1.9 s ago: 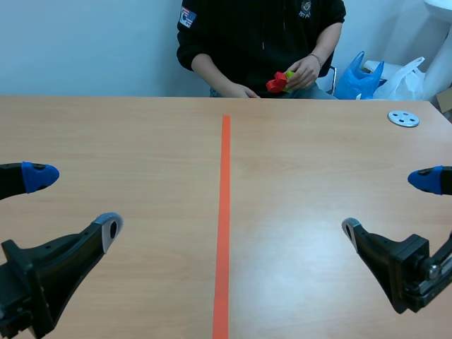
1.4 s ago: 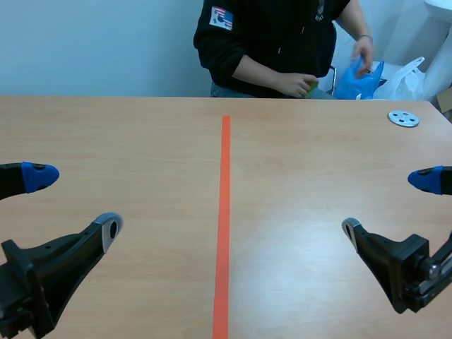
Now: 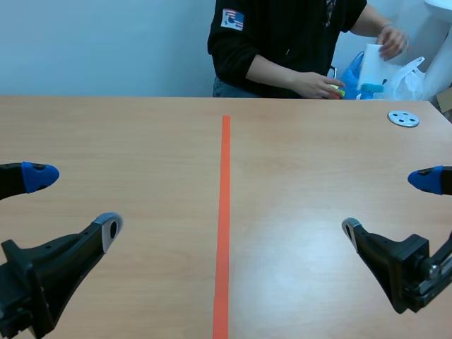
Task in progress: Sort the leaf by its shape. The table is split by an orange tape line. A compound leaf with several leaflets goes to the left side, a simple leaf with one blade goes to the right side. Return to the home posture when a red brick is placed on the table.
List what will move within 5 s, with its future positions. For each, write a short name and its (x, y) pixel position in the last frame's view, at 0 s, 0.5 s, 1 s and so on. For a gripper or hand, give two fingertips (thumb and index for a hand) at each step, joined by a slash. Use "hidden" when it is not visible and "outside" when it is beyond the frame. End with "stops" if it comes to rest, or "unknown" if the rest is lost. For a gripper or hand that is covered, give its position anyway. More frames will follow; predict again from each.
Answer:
large white tile with lacy leaf: (371, 69) (320, 74) (321, 70) (264, 104) (231, 172) (225, 186) stops
red and green toy bricks: (336, 93) (334, 94) (332, 94) (324, 97) (324, 97) (324, 97) (324, 97) (324, 97) (327, 96) (382, 71) hidden
hand on the left: (343, 84)/(340, 95) (320, 86)/(319, 96) (313, 83)/(314, 93) (261, 124)/(251, 134) (254, 195)/(213, 194) (261, 126)/(236, 121) (260, 99)/(251, 102) (259, 97)/(253, 102) (259, 97)/(253, 102) (263, 97)/(256, 102) (267, 97)/(260, 102)
hand on the right: (378, 42)/(380, 52) (324, 54)/(323, 61) (331, 47)/(349, 67) (312, 98)/(328, 100) (314, 98)/(328, 101) (315, 98)/(328, 101) (315, 98)/(328, 101) (315, 98)/(328, 101) (311, 93)/(334, 99) (385, 64)/(374, 80) outside
robot's left gripper: (57, 179)/(114, 215) (57, 179)/(114, 215) (57, 179)/(114, 215) (57, 179)/(114, 215) (57, 179)/(114, 215) (57, 179)/(114, 215) (58, 179)/(114, 215) (60, 189)/(115, 227) stops
robot's right gripper: (351, 221)/(413, 180) (351, 221)/(413, 180) (351, 221)/(413, 180) (351, 221)/(413, 180) (351, 221)/(413, 180) (351, 221)/(413, 180) (351, 202)/(413, 162) (322, 199)/(376, 165) (267, 198)/(311, 168) (209, 203)/(250, 172) (213, 203)/(232, 187)

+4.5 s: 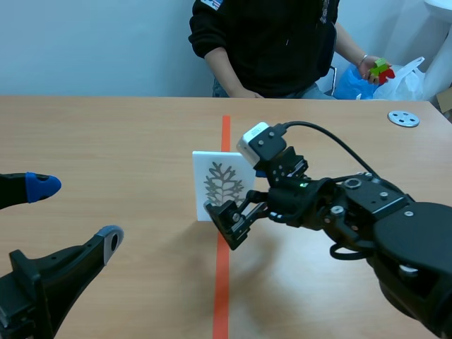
large white tile with lacy leaf: (225, 186) (224, 188) (263, 167) (331, 132) (412, 98) (418, 123) (402, 150) (397, 157) stops
small white tile with lobed leaf: hidden hidden hidden hidden hidden hidden (401, 83) hidden (295, 95) (295, 95) (299, 87)
hand on the left: (263, 97)/(256, 102) (267, 97)/(260, 102) (269, 97)/(263, 102) (270, 97)/(263, 102) (270, 97)/(264, 102) (272, 97)/(266, 102) (270, 97)/(264, 102) (264, 97)/(258, 102) (284, 92)/(281, 98) (285, 88)/(284, 97) (292, 83)/(289, 93)
hand on the right: (385, 64)/(374, 80) outside outside outside (345, 101)/(352, 101) (355, 99)/(363, 100) (388, 77)/(399, 80) (355, 96)/(366, 101) (305, 81)/(304, 95) (306, 78)/(301, 93) (317, 82)/(316, 94)
robot's left gripper: (60, 190)/(115, 228) (60, 190)/(115, 228) (60, 190)/(115, 228) (60, 190)/(115, 228) (60, 190)/(115, 228) (60, 190)/(115, 228) (60, 190)/(115, 228) (60, 190)/(115, 228) (60, 190)/(115, 228) (58, 193)/(113, 232) (47, 187)/(103, 225)
robot's right gripper: (209, 203)/(250, 172) (213, 203)/(232, 187) (222, 196)/(225, 194) (258, 142)/(261, 141) (405, 112)/(409, 112) (414, 131)/(418, 132) (396, 156)/(399, 156) (390, 161)/(400, 162) (393, 115)/(426, 115) (426, 92)/outside (374, 167)/(428, 138)

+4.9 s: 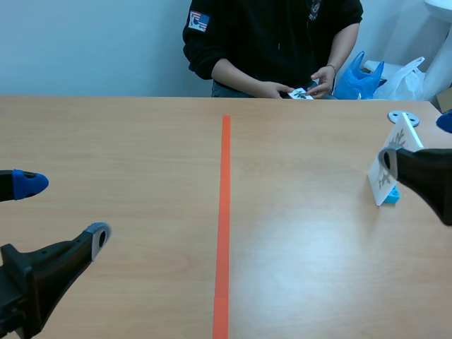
small white tile with lobed leaf: (301, 96) (294, 52) (299, 53) (303, 54) (295, 78) (236, 198) (223, 222) stops
hand on the left: (294, 90)/(287, 100) (284, 58)/(299, 69) (290, 59)/(301, 69) (296, 61)/(304, 70) (291, 82)/(292, 91) (244, 183)/(220, 196) (243, 161)/(223, 171) (254, 108)/(244, 114) (256, 97)/(248, 102) stops
hand on the right: (312, 78)/(307, 93) (336, 98)/(350, 102) (319, 79)/(336, 91) (301, 59)/(323, 81) (287, 44)/(313, 73) outside outside outside outside (331, 100)/(342, 106) (370, 84)/(377, 82)
robot's right gripper: (385, 154)/(438, 125) (364, 187)/(418, 168) (365, 181)/(419, 163) (365, 181)/(419, 163) (365, 181)/(420, 163) (365, 181)/(420, 163) (365, 183)/(420, 164) (353, 183)/(408, 158) (282, 206)/(329, 173) (229, 230)/(270, 193) (195, 243)/(234, 202)

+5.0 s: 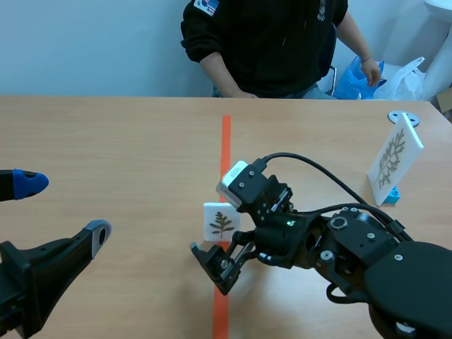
small white tile with lobed leaf: (222, 222) (221, 222) (221, 220) (250, 192) (322, 188) (367, 205) (370, 203) (374, 201) stops
white tile with fern leaf: hidden hidden hidden hidden hidden hidden hidden hidden hidden (345, 96) (308, 93)
hand on the left: (257, 97)/(249, 102) (259, 97)/(251, 103) (259, 97)/(252, 103) (259, 97)/(252, 103) (259, 97)/(252, 103) (259, 97)/(252, 103) (259, 97)/(252, 103) (260, 97)/(253, 103) (260, 97)/(253, 103) (275, 97)/(267, 102) (296, 97)/(288, 102)
hand on the right: (370, 84)/(377, 82) (347, 93)/(353, 93) (348, 95)/(355, 95) (354, 92)/(361, 94) (356, 93)/(363, 96) (365, 97)/(371, 98) (365, 99)/(373, 99) (366, 100)/(374, 100) (368, 96)/(375, 100) (350, 85)/(351, 93) (314, 80)/(310, 88)
robot's right gripper: (195, 243)/(234, 202) (214, 223)/(228, 210) (221, 219)/(223, 216) (238, 182)/(241, 180) (331, 186)/(334, 185) (370, 200)/(373, 200) (374, 197)/(377, 197) (372, 194)/(398, 195) (372, 155)/(402, 154) (355, 141)/(403, 136) (317, 197)/(378, 172)

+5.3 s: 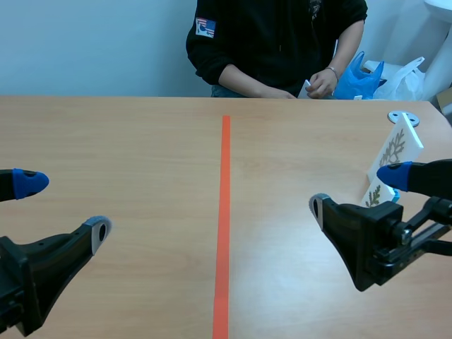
white tile with fern leaf: (305, 95) (255, 147) (224, 198) (223, 221) (223, 222) (223, 222) (223, 222) (223, 223) (220, 224) (233, 219) (308, 191)
hand on the left: (295, 98)/(288, 103) (254, 149)/(237, 164) (234, 191)/(206, 213) (250, 194)/(200, 213) (254, 134)/(221, 146) (259, 97)/(249, 103) (263, 97)/(255, 102) stops
robot's right gripper: (318, 200)/(380, 175) (318, 197)/(380, 173) (319, 197)/(381, 173) (319, 198)/(381, 173) (306, 199)/(365, 173) (249, 219)/(298, 184) (218, 241)/(259, 201) (198, 247)/(229, 215) (212, 233)/(218, 227) (213, 213)/(216, 211) (279, 179)/(282, 178)

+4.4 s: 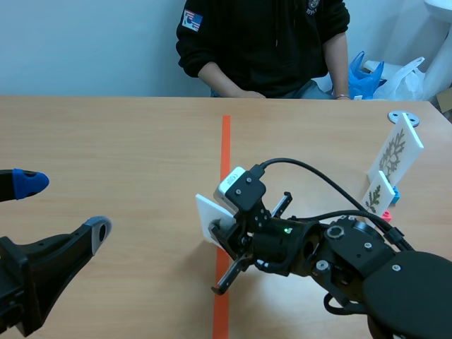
white tile with fern leaf: (218, 225) (293, 197) (362, 174) (388, 183) (393, 205) (398, 218) (399, 219) (398, 223) (395, 234) stops
small white tile with green leaf: hidden hidden hidden hidden hidden (359, 76) (386, 78) hidden hidden (307, 97) (299, 97)
hand on the left: (265, 97)/(257, 102) (264, 97)/(257, 102) (265, 98)/(258, 103) (272, 98)/(264, 103) (274, 98)/(266, 103) (274, 98)/(266, 103) (271, 98)/(264, 103) (270, 98)/(263, 103) (271, 97)/(264, 103) (279, 97)/(272, 99) (285, 96)/(280, 98)
hand on the right: outside outside (374, 74)/(380, 75) outside (343, 92)/(349, 94) (351, 78)/(357, 77) (386, 80)/(394, 75) (393, 100)/(406, 100) outside (304, 95)/(311, 97) (300, 92)/(303, 95)
robot's right gripper: (213, 225)/(215, 223) (257, 185)/(260, 183) (359, 172)/(362, 171) (377, 188)/(380, 187) (385, 202)/(388, 201) (392, 220)/(396, 220) (392, 215)/(396, 215) (391, 217)/(396, 216) (378, 216)/(400, 214) (387, 177)/(444, 164) (361, 192)/(416, 167)

